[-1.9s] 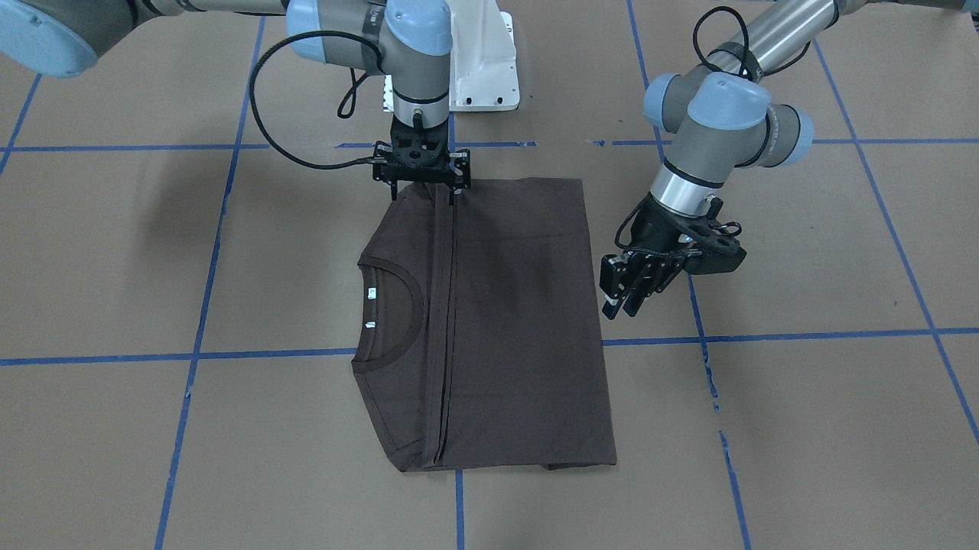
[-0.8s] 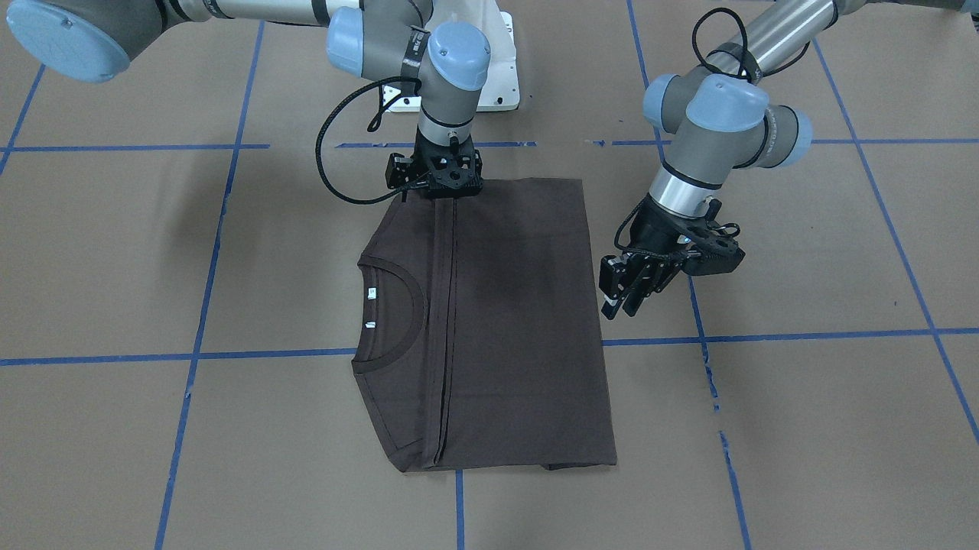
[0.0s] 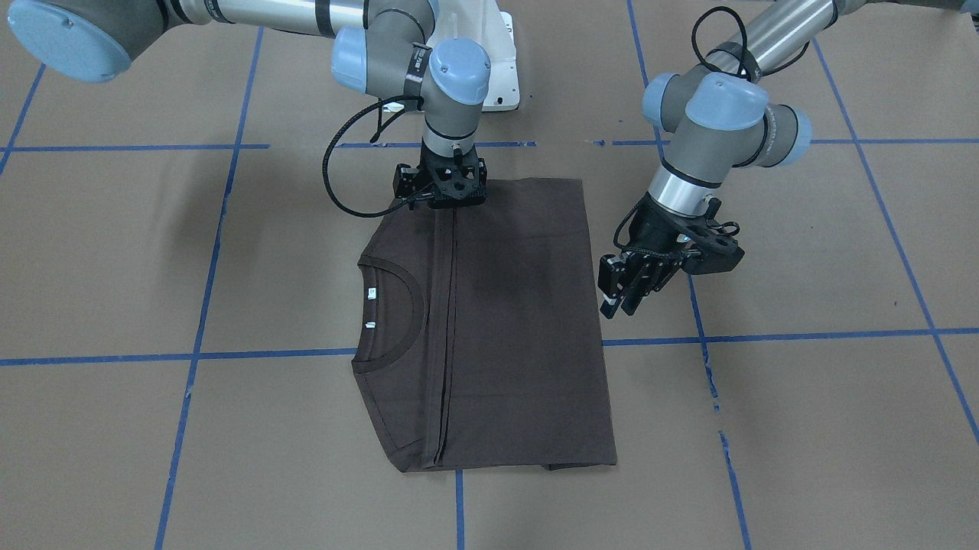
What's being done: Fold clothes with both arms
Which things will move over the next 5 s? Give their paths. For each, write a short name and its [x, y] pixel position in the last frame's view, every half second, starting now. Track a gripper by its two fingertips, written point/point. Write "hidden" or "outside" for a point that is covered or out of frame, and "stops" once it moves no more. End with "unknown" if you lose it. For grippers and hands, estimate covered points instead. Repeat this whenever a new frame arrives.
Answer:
robot's left gripper: [626, 315]/[606, 318] [625, 314]/[605, 316] [619, 308]/[600, 311] [618, 306]/[598, 308] [618, 306]/[598, 308] [618, 305]/[599, 308] [620, 304]/[600, 307] [619, 304]/[600, 306] [575, 273]/[558, 276] [530, 186]/[515, 190] [559, 174]/[543, 179]
robot's right gripper: [461, 203]/[413, 208] [433, 201]/[385, 205] [372, 184]/[321, 190] [401, 193]/[351, 190] [434, 200]/[397, 186] [430, 199]/[404, 186] [428, 197]/[412, 189] [422, 192]/[421, 192] [416, 177]/[415, 177] [404, 173]/[403, 172] [403, 172]/[402, 172]

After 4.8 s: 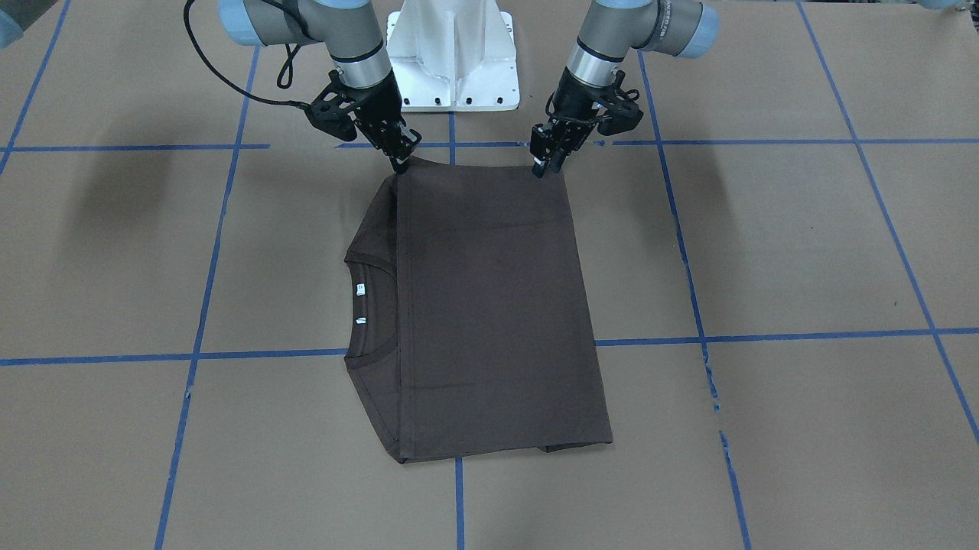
dark brown T-shirt: [476, 312] [476, 312] [476, 312] [476, 312] [468, 291] [459, 270] [453, 257] [455, 271] [456, 286] [456, 304] [455, 308]
robot's left gripper: [551, 175]/[536, 179] [562, 174]/[546, 180] [563, 177]/[548, 184] [560, 178]/[548, 183] [547, 174]/[546, 174] [538, 155]/[538, 156] [520, 105]/[519, 105] [527, 137]/[526, 137] [535, 182]/[534, 182] [548, 238]/[547, 238] [553, 297]/[552, 297]
robot's right gripper: [403, 173]/[402, 172] [403, 172]/[402, 172] [403, 172]/[403, 172] [404, 172]/[403, 171] [404, 172]/[403, 171] [402, 157]/[401, 156] [371, 121]/[371, 121] [376, 179]/[375, 179] [370, 226]/[370, 226] [373, 259]/[372, 259] [379, 301]/[379, 300]

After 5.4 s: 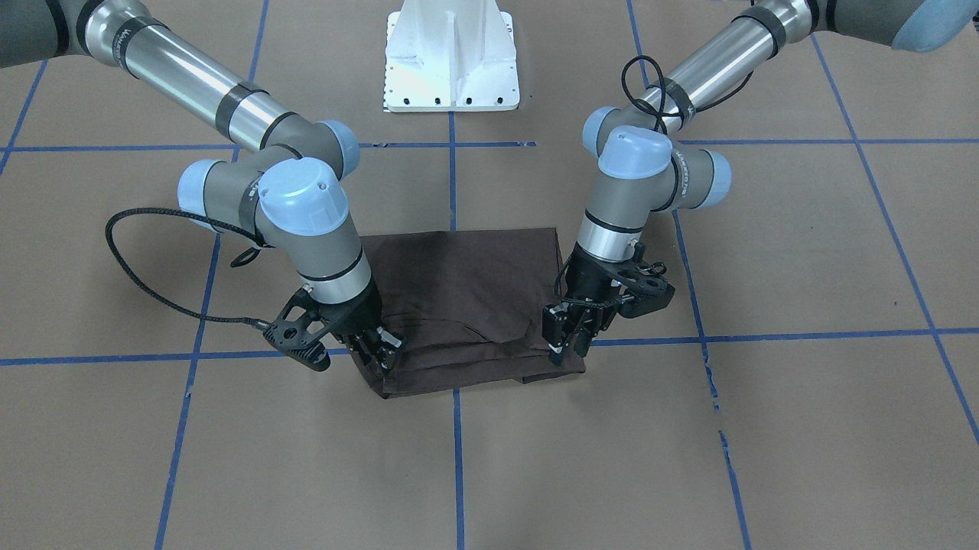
robot's left gripper: [576, 358]/[559, 364] [605, 361]/[563, 373] [686, 327]/[636, 325] [921, 325]/[854, 308] outside outside outside outside outside outside outside
robot's right gripper: [386, 371]/[370, 363] [377, 404]/[325, 383] [205, 425]/[153, 405] outside outside outside outside outside outside outside outside

